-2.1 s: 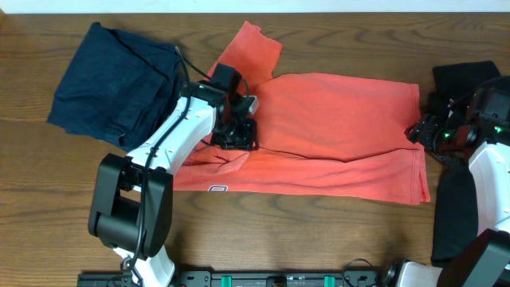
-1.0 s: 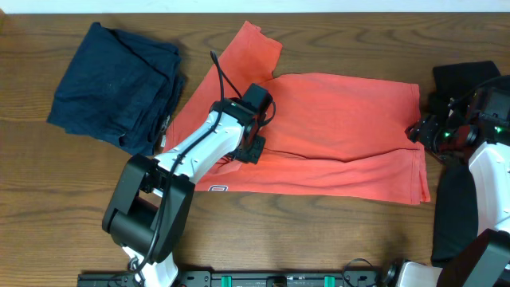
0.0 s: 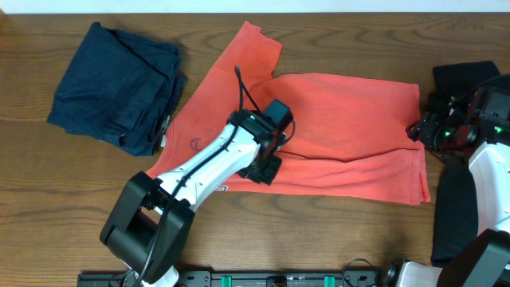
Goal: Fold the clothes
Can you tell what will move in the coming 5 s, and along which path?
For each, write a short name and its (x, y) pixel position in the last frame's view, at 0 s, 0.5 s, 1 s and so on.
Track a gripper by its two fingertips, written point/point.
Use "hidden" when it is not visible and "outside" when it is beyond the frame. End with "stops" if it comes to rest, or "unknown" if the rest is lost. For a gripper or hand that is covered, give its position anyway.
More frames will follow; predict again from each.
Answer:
robot's left gripper: (258, 176)/(260, 177) (234, 167)/(236, 168) (198, 184)/(198, 184) (184, 185)/(184, 185) (184, 182)/(185, 182) (184, 189)/(185, 189) (185, 174)/(186, 174) (178, 207)/(179, 207) (165, 176)/(187, 170) (159, 186)/(183, 178) (172, 190)/(173, 189)
robot's right gripper: (408, 128)/(429, 144) (408, 129)/(429, 145) (407, 129)/(428, 145) (410, 146)/(431, 164) (402, 185)/(408, 191) (426, 187)/(433, 195) (419, 133)/(435, 149) (417, 130)/(435, 147) (416, 132)/(437, 150) (412, 153)/(431, 175) (413, 165)/(437, 190)

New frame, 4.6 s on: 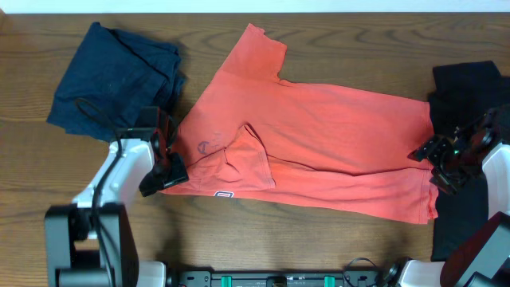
red t-shirt: (300, 140) (300, 142) (300, 142) (295, 156) (292, 163) stops
robot's left gripper: (158, 188)/(181, 180) (172, 190)/(173, 189) (172, 190)/(173, 189) (164, 209)/(165, 209) (158, 222)/(170, 215) (158, 188)/(180, 176) (200, 93)/(222, 95) (212, 60)/(234, 66) (227, 54)/(246, 61) (244, 61)/(244, 61) (237, 52)/(238, 52)
robot's right gripper: (410, 156)/(430, 178) (413, 169)/(438, 195) (415, 199)/(427, 216) (422, 216)/(422, 216) (429, 204)/(444, 222) (437, 136)/(454, 156) (436, 122)/(452, 141) stops

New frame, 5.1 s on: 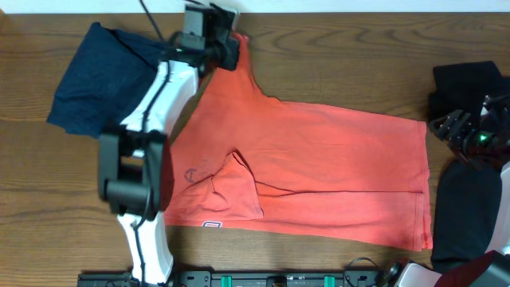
red t-shirt: (292, 165) (292, 168) (292, 168) (292, 168) (292, 169) (294, 171) (294, 179) (291, 190) (288, 197) stops
robot's left gripper: (233, 45)/(234, 46) (228, 60)/(229, 61) (223, 61)/(224, 61) (223, 66)/(224, 66) (222, 68)/(223, 69) (211, 94)/(212, 94) (202, 125)/(203, 125) (197, 153)/(198, 153) (184, 160)/(185, 160) (185, 187)/(185, 187) (180, 191)/(181, 191)
robot's right gripper: (431, 124)/(448, 141) (434, 107)/(456, 121) (418, 116)/(433, 127) (417, 115)/(429, 124) (416, 121)/(416, 121) (442, 109)/(442, 109) (434, 128)/(434, 128) (442, 154)/(442, 154) (446, 169)/(446, 169) (451, 186)/(451, 186) (454, 200)/(454, 200)

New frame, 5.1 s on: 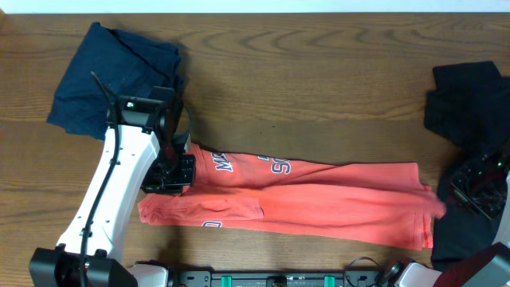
robot's left gripper: (180, 194)/(181, 194) (170, 196)/(189, 196) (163, 199)/(182, 196) (185, 189)/(201, 186) (202, 193)/(203, 193) (220, 191)/(221, 191) (221, 195)/(228, 196) (195, 187)/(215, 187) (209, 195)/(209, 195) (237, 180)/(237, 180) (271, 190)/(271, 190)
robot's right gripper: (449, 200)/(457, 207) (443, 185)/(461, 203) (438, 179)/(455, 196) stops

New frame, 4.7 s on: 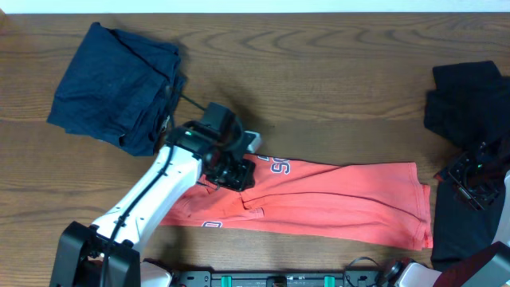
robot's left gripper: (254, 184)/(255, 185) (253, 189)/(257, 191) (214, 178)/(234, 180) (235, 186)/(236, 186) (270, 185)/(270, 185) (268, 191)/(287, 203) (244, 181)/(245, 182) (250, 177)/(251, 177) (239, 170)/(245, 172) (211, 176)/(212, 176) (192, 172)/(192, 172)
robot's right gripper: (437, 176)/(455, 194) (437, 176)/(455, 195) (437, 176)/(454, 194) (436, 175)/(453, 194) (436, 175)/(453, 193) (436, 175)/(453, 193) (436, 174)/(454, 193) (436, 173)/(454, 192) (436, 173)/(454, 192) (436, 173)/(454, 192) (426, 177)/(445, 198)

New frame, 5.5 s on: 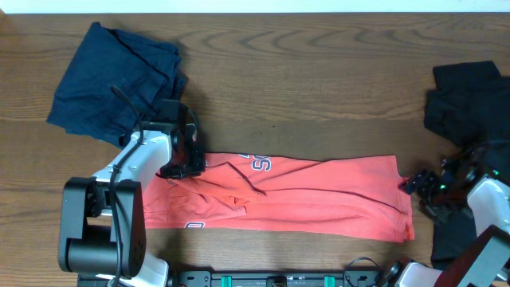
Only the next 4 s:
red t-shirt: (273, 195) (271, 196) (281, 192) (294, 186) (288, 186) (275, 187) stops
robot's left gripper: (191, 172)/(199, 171) (191, 172)/(202, 171) (191, 172)/(202, 171) (192, 145)/(204, 144) (191, 143)/(203, 142) (191, 143)/(203, 142) (191, 143)/(203, 142) (193, 144)/(205, 144) (191, 147)/(208, 147)
robot's right gripper: (400, 187)/(419, 207) (387, 189)/(398, 199) (397, 190)/(397, 190) (423, 172)/(423, 172) (384, 166)/(384, 166) (334, 177)/(350, 180) (361, 169)/(363, 169) (323, 170)/(324, 170) (352, 146)/(377, 153)

